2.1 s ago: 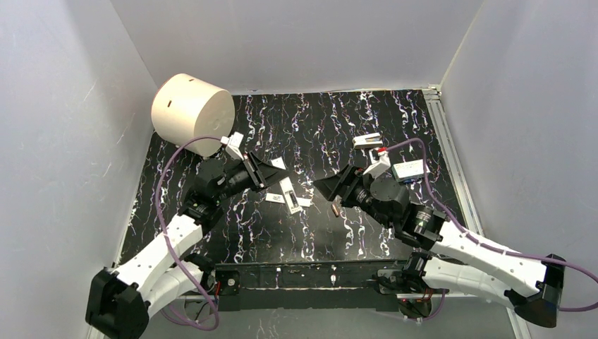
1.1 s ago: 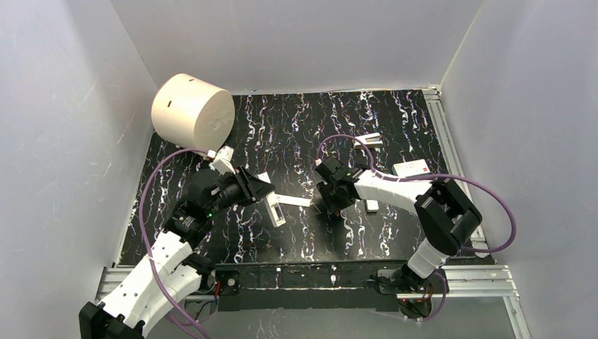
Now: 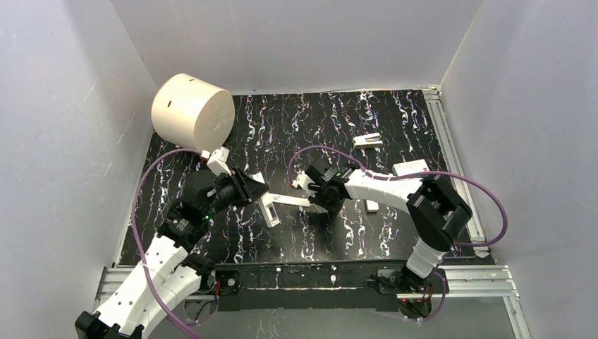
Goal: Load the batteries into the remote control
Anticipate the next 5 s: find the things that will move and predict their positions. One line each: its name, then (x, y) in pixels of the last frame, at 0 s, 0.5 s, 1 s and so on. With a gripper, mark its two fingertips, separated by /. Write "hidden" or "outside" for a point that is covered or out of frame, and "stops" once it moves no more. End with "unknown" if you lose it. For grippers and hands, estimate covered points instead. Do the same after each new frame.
white remote control body: (266, 199) (263, 199) (257, 199) (255, 204) stops
left gripper: (269, 187)/(263, 193) (265, 186)/(260, 192) (260, 186)/(254, 193) (259, 191)/(253, 198) stops
right gripper: (328, 212)/(337, 208) (325, 207)/(337, 206) (319, 194)/(335, 199) (325, 203)/(338, 210) (328, 208)/(339, 216) (328, 211)/(338, 217) (328, 210)/(338, 215) (327, 206)/(338, 213) (324, 203)/(336, 208) (317, 194)/(332, 197) (315, 188)/(332, 195)

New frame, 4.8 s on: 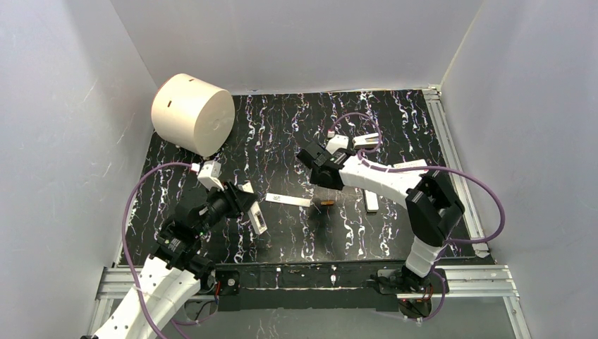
white remote control body: (254, 208) (253, 208) (253, 208) (253, 208) (264, 207) (288, 197) (306, 187) (306, 184) (306, 183) stops
small copper and black battery: (327, 202) (327, 202) (325, 204) (323, 205) (323, 204) hidden (328, 189) hidden hidden (308, 184) (309, 185)
left gripper: (258, 196)/(251, 202) (257, 196)/(251, 202) (257, 196)/(250, 202) (257, 196)/(250, 202) (269, 195)/(262, 201) (293, 185)/(286, 191) (309, 174)/(303, 180) (309, 171)/(303, 176) (309, 170)/(303, 175) stops
right gripper: (313, 184)/(330, 188) (319, 195)/(336, 206) (318, 201)/(331, 208) (317, 200)/(328, 205) (323, 197)/(332, 199) (331, 185)/(338, 189) (320, 183)/(326, 192) (309, 186)/(315, 195) (307, 185)/(313, 194) (306, 185)/(312, 192) (306, 186)/(313, 197)

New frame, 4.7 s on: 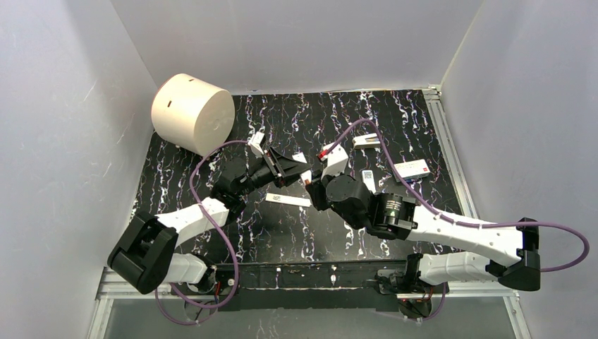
white remote control body: (306, 179) (306, 178) (304, 175) (301, 170) (299, 167) (298, 168) (297, 171) (297, 171) stops
left gripper: (309, 166)/(303, 172) (309, 164)/(303, 171) (307, 162)/(301, 168) (304, 158)/(298, 164) (302, 154)/(295, 160) (301, 154)/(294, 161) (301, 158)/(294, 164) stops
right gripper: (306, 185)/(312, 192) (305, 186)/(314, 201) (307, 182)/(317, 200) (304, 177)/(315, 196) (296, 171)/(309, 195) (293, 170)/(307, 196) (293, 170)/(307, 200) (293, 173)/(306, 201) (292, 175)/(306, 201) (292, 178)/(305, 202) (288, 178)/(302, 204)

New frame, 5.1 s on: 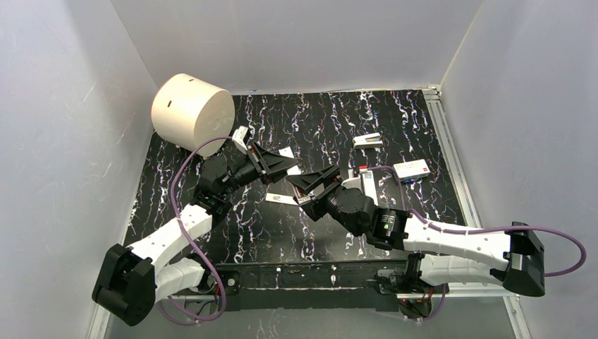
white remote control body: (294, 175) (294, 175) (294, 175) (292, 176) (288, 179) (284, 181) (282, 184) (280, 187) (279, 188) (281, 194) (290, 224)
small copper and black battery: (300, 192) (299, 192) (298, 192) hidden hidden hidden hidden (285, 203) (285, 203) hidden hidden
left gripper: (298, 161)/(292, 168) (298, 161)/(291, 167) (297, 160)/(291, 167) (295, 162)/(289, 168) (292, 164)/(285, 171) (289, 167)/(282, 174) (285, 170)/(279, 176) (281, 173)/(276, 179) (280, 173)/(274, 179) (273, 175)/(261, 186) (243, 182)/(233, 194)
right gripper: (288, 178)/(302, 204) (291, 180)/(305, 202) (294, 182)/(308, 199) (291, 184)/(306, 200) (285, 186)/(300, 202) (278, 188)/(294, 205) (273, 189)/(288, 205) (268, 190)/(283, 205) (271, 189)/(283, 202) (275, 195)/(289, 211) (284, 223)/(292, 232)

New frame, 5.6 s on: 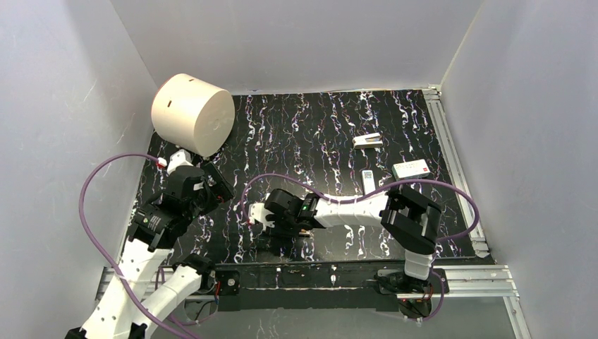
flat white battery cover: hidden hidden (288, 199) (288, 199) (288, 199) (286, 200) (285, 197) (284, 193) (283, 192) (283, 180) (287, 171)
left gripper: (233, 190)/(226, 199) (242, 189)/(233, 196) (258, 186)/(246, 192) (269, 195)/(258, 201) (271, 191)/(263, 200) (269, 194)/(263, 202) (268, 189)/(264, 195) (273, 187)/(270, 192) (275, 189)/(272, 193) (274, 177)/(272, 180) (275, 169)/(274, 173)
right gripper: (281, 223)/(280, 236) (283, 218)/(284, 232) (290, 200)/(300, 216) (313, 200)/(313, 209) (311, 199)/(313, 208) (306, 198)/(310, 207) (305, 198)/(308, 207) (301, 197)/(306, 206) (299, 197)/(304, 205) (304, 187)/(311, 194) (309, 181)/(316, 190)

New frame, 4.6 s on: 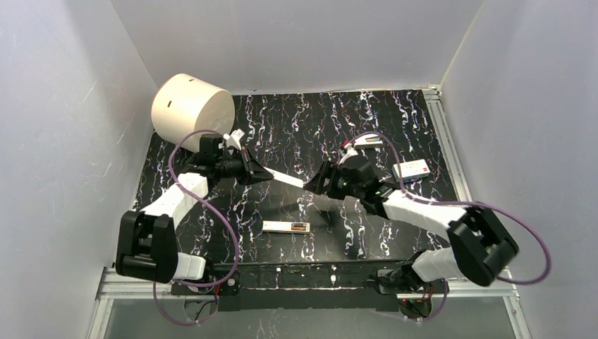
flat white battery cover: (283, 178) (288, 171) (288, 171) (286, 179) (288, 208) (285, 223) (285, 224) (286, 226) (286, 227) stops
left gripper: (274, 174)/(272, 178) (276, 169)/(274, 172) (276, 169)/(274, 172) (271, 174)/(267, 179) (262, 193)/(252, 199) (260, 210)/(251, 214) (261, 215)/(254, 221) (265, 221)/(259, 230) (266, 222)/(260, 230) (270, 224)/(262, 230) (271, 224)/(263, 229)
right gripper: (305, 185)/(313, 192) (309, 180)/(317, 190) (308, 173)/(316, 183) (305, 181)/(309, 186) (302, 205)/(305, 209) (298, 219)/(302, 223) (299, 221)/(303, 224) (302, 224)/(306, 228) (302, 225)/(307, 229) (304, 226)/(311, 231) (308, 226)/(316, 234)

